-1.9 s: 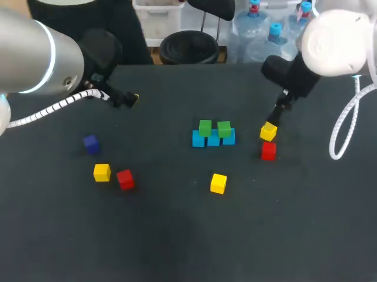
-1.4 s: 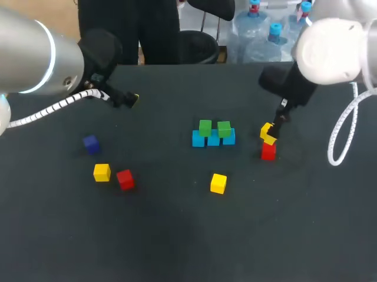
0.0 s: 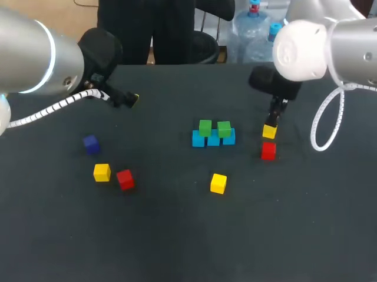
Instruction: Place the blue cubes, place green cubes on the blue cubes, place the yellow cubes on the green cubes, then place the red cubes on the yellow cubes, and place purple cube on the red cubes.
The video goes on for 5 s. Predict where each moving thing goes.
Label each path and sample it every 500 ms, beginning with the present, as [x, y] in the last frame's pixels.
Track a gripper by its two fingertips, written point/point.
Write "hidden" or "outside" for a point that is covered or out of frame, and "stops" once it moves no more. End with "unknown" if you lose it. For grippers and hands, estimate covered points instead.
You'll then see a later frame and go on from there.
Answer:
yellow cube: [269, 131] [261, 116] [252, 102] [237, 104] [221, 107] [219, 112] [216, 117] stops
robot's right gripper: [269, 132]/[271, 126] [262, 116]/[262, 108] [252, 104]/[250, 97] [237, 104]/[235, 97] [221, 109]/[219, 102] [219, 116]/[216, 109] [215, 120]/[213, 113] stops

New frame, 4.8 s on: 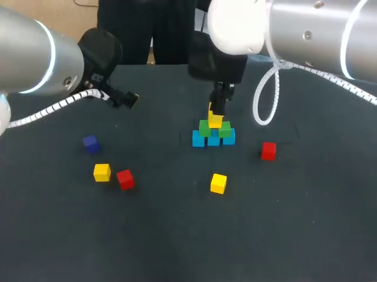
robot's right gripper: [215, 122]/[213, 115] [214, 122]/[213, 115] [214, 122]/[213, 116] [215, 127]/[211, 109] [221, 95]/[222, 75] [244, 79]/[242, 57] [233, 132]/[229, 106] [230, 151]/[229, 124] [225, 151]/[224, 127] [221, 156]/[219, 132] [225, 166]/[222, 142]

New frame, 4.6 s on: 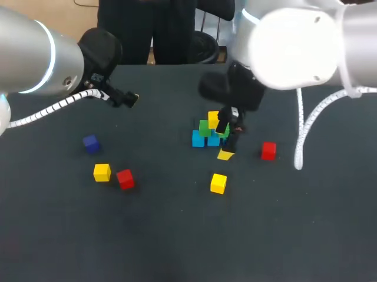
robot's right gripper: [223, 158]/[220, 134] [228, 169]/[224, 145] [223, 167]/[217, 144] [223, 167]/[218, 144] [204, 190]/[199, 170] [214, 191]/[211, 172] [222, 207]/[224, 184] [223, 200]/[227, 172] [223, 207]/[225, 176] [221, 206]/[224, 175] [220, 203]/[224, 172]

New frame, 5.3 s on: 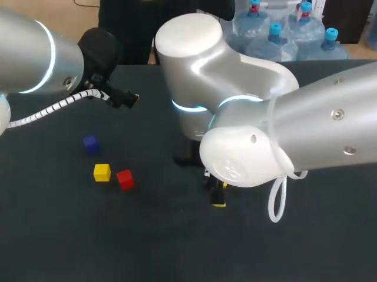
yellow cube: [219, 180] [219, 186] [218, 191] [218, 188] [229, 184] [238, 166] [242, 139] [240, 135] [250, 135] [253, 115] [256, 95]
robot's right gripper: [222, 204]/[225, 173] [224, 207]/[228, 176] [221, 200]/[224, 179] [220, 195]/[221, 184] [232, 191]/[233, 180] [243, 173]/[244, 161] [245, 145]/[246, 134] [243, 141]/[243, 130] [255, 140]/[255, 129] [280, 109]/[280, 98] [261, 100]/[258, 90]

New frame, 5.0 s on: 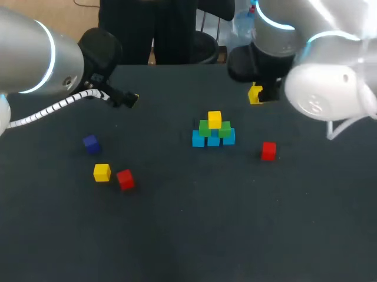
yellow cube: [256, 95] [248, 95] [242, 95] [238, 97] [237, 100] [236, 103] [235, 106] [234, 109] [232, 112] [231, 115] [230, 117]
robot's right gripper: [261, 100]/[258, 90] [253, 99]/[250, 89] [247, 102]/[244, 92] [244, 102]/[241, 93] [244, 105]/[242, 96] [240, 108]/[238, 99] [236, 111]/[233, 103] [236, 113]/[234, 105] [237, 117]/[234, 109] [235, 120]/[232, 112] [234, 122]/[232, 114]

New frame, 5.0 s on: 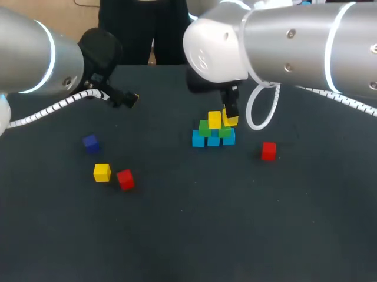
robot's right gripper: [234, 122]/[232, 114] [234, 123]/[231, 115] [233, 122]/[230, 115] [232, 123]/[230, 116] [232, 124]/[229, 116] [232, 124]/[230, 116] [232, 123]/[229, 116] [232, 124]/[229, 116] [232, 125]/[228, 116] [233, 131]/[226, 110] [234, 131]/[226, 110]

